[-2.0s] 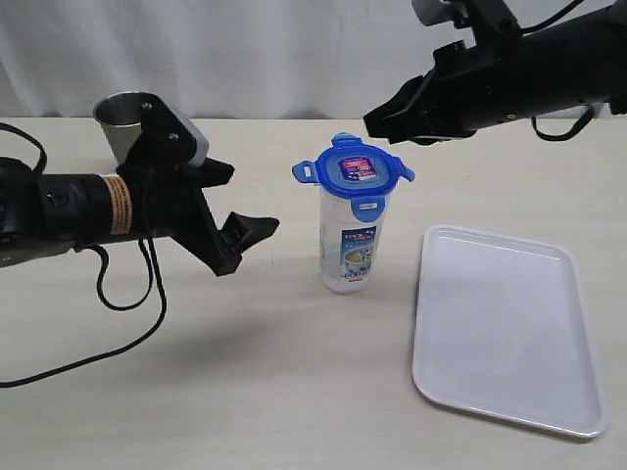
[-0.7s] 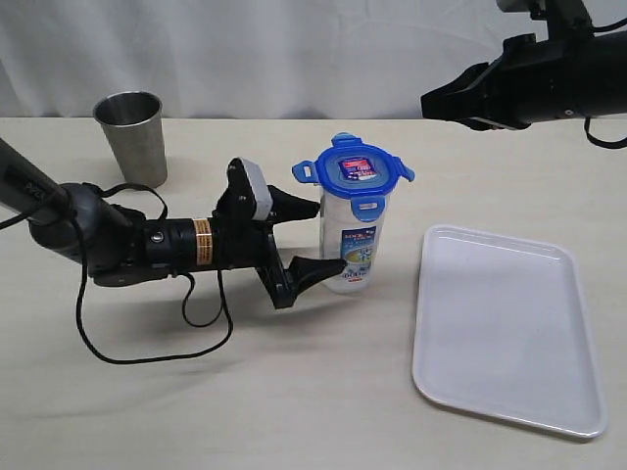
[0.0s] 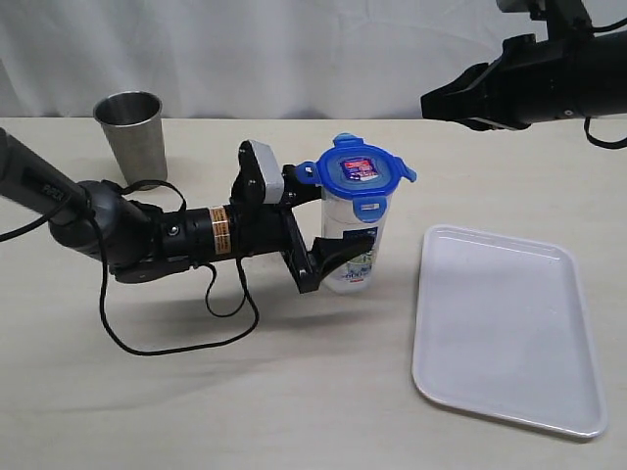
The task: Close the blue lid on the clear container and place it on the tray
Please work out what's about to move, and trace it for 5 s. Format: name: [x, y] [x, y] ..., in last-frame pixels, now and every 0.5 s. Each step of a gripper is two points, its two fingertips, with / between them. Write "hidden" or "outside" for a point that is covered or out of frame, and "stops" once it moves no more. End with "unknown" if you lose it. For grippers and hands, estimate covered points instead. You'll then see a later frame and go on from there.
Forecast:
clear container with blue lid: [354, 213] [355, 213] [355, 212] [355, 211] [345, 197] [306, 195] [266, 193] [241, 191] [237, 188] [233, 187] [229, 190]
robot's left gripper: [341, 187]/[369, 244] [350, 196]/[378, 251] [352, 193]/[378, 252] [351, 203]/[375, 260] [338, 202]/[363, 243] [285, 176]/[296, 220] [261, 197]/[271, 244] [252, 191]/[266, 237] [247, 189]/[263, 233] stops
robot's right gripper: [424, 107]/[436, 104] [423, 113]/[435, 110] [423, 113]/[435, 110] [423, 113]/[435, 110] [423, 113]/[435, 110] [414, 116]/[426, 114] [342, 125]/[354, 121] [291, 114]/[325, 114] [259, 129]/[293, 128] [260, 133]/[293, 131] [250, 150]/[283, 150]

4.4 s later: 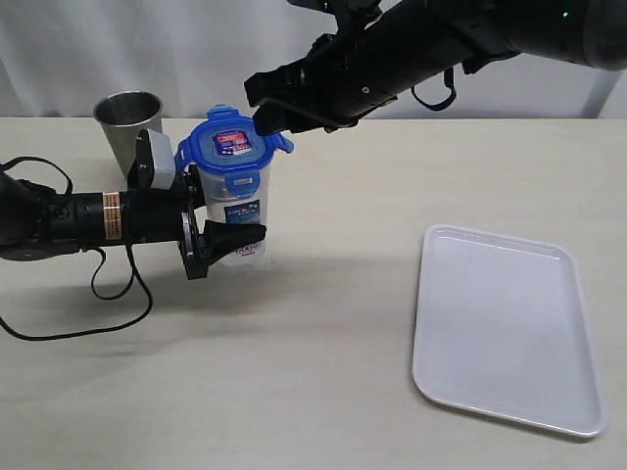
clear container with blue lid: [234, 186] [230, 190] [225, 193] [221, 196] [220, 196] [218, 196] [227, 193] [226, 199] stops
robot's left gripper: [247, 189]/[263, 233] [247, 189]/[262, 233] [244, 196]/[260, 240] [239, 198]/[255, 241] [234, 196]/[251, 238] [236, 197]/[252, 239] [247, 194]/[262, 238] [248, 197]/[262, 242] [249, 199]/[262, 245] [246, 202]/[260, 247] [243, 202]/[258, 245]
robot's right gripper: [259, 127]/[294, 126] [253, 147]/[286, 147] [242, 165]/[274, 166] [238, 173]/[262, 175] [229, 173]/[249, 178] [219, 176]/[256, 175] [235, 135]/[277, 123] [220, 195]/[233, 158] [230, 209]/[233, 166] [238, 211]/[239, 168] [239, 217]/[238, 175]

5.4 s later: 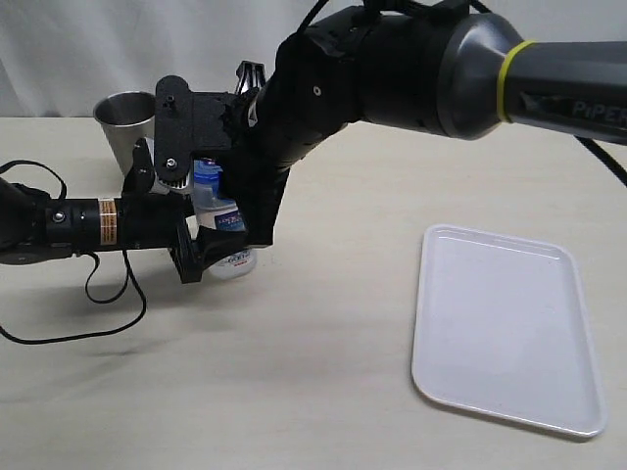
clear container with blue lid: [219, 198] [215, 194] [219, 195] [235, 203] [244, 218] [248, 233] [247, 244] [245, 247] [245, 220] [244, 203] [244, 199]
robot's left gripper: [239, 201]/[255, 242] [232, 194]/[251, 234] [230, 184]/[249, 230] [252, 185]/[257, 245] [258, 192]/[259, 253] [267, 201]/[265, 263] [264, 208]/[259, 269] [262, 208]/[257, 272] [259, 192]/[264, 253] [261, 188]/[270, 246] [260, 187]/[270, 244]
robot's right gripper: [234, 215]/[233, 183] [231, 210]/[230, 180] [234, 211]/[236, 174] [243, 201]/[244, 155] [246, 200]/[251, 157] [253, 223]/[256, 182] [260, 249]/[263, 209] [255, 259]/[257, 223] [253, 200]/[263, 166] [245, 163]/[264, 133] [250, 183]/[253, 179]

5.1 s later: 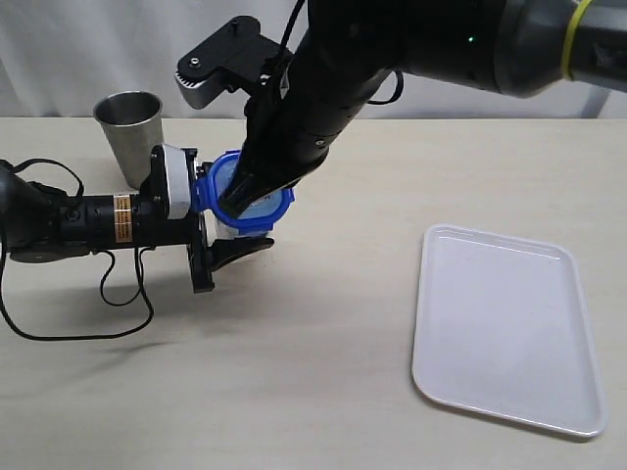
clear container with blue lid: [244, 199] [257, 196] [256, 193] [255, 190] [256, 190] [253, 187] [248, 183] [247, 181] [249, 182] [255, 187] [261, 195]
robot's left gripper: [260, 186]/[270, 244] [258, 188]/[269, 244] [256, 192]/[268, 245] [252, 189]/[268, 238] [251, 188]/[267, 237] [250, 187]/[266, 236] [244, 184]/[262, 231] [242, 182]/[261, 228] [241, 181]/[261, 227] [247, 184]/[264, 233] [253, 188]/[268, 239]
robot's right gripper: [264, 179]/[267, 176] [306, 182]/[309, 180] [306, 189]/[309, 187] [281, 157]/[299, 142] [236, 171]/[266, 156] [233, 174]/[263, 160] [223, 177]/[251, 156] [227, 182]/[249, 162] [238, 181]/[257, 162] [240, 175]/[263, 152] [246, 115]/[273, 91]

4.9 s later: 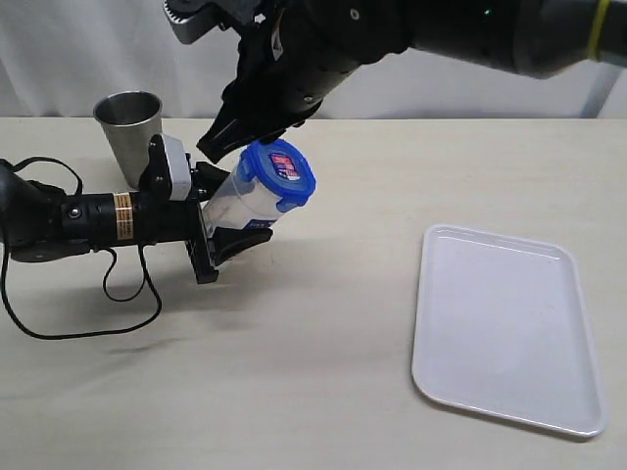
clear container with blue lid: [258, 193] [272, 201] [279, 201] [283, 196] [284, 195] [287, 196] [305, 199] [347, 201] [388, 203] [430, 226] [458, 266]
robot's left gripper: [253, 186]/[268, 235] [244, 184]/[261, 233] [272, 192]/[287, 246] [268, 183]/[284, 236] [268, 182]/[285, 236] [268, 182]/[285, 236] [285, 193]/[297, 250] [363, 188]/[352, 253] [420, 159]/[379, 210] [452, 193]/[404, 237] [480, 243]/[428, 283]
robot's right gripper: [244, 126]/[271, 102] [386, 106]/[390, 103] [568, 260]/[572, 260] [611, 269]/[615, 269] [593, 277]/[597, 278] [563, 260]/[566, 261] [562, 227]/[565, 228] [543, 180]/[546, 181] [536, 175]/[538, 176] [535, 175]/[538, 176] [528, 174]/[531, 174]

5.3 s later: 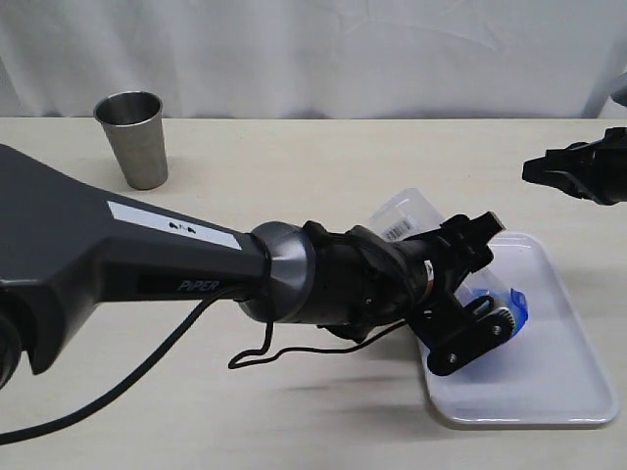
clear container with blue lid: [451, 266] [436, 245] [440, 245] [452, 200] [465, 154] [476, 138] [484, 164] [493, 191] [504, 218] [514, 234] [512, 233]
robot's left gripper: [470, 240]/[417, 277] [459, 224]/[403, 255] [451, 216]/[409, 263] [432, 229]/[433, 293] [464, 162]/[480, 223] [466, 127]/[501, 175] [508, 152]/[545, 205] [487, 170]/[527, 214] [490, 204]/[527, 248] [498, 223]/[533, 269] [489, 221]/[527, 270]
robot's right gripper: [528, 174]/[530, 174] [528, 174]/[530, 174] [528, 174]/[530, 174] [540, 151]/[542, 151] [578, 116]/[581, 116] [577, 113]/[578, 114] [576, 110]/[578, 111] stops

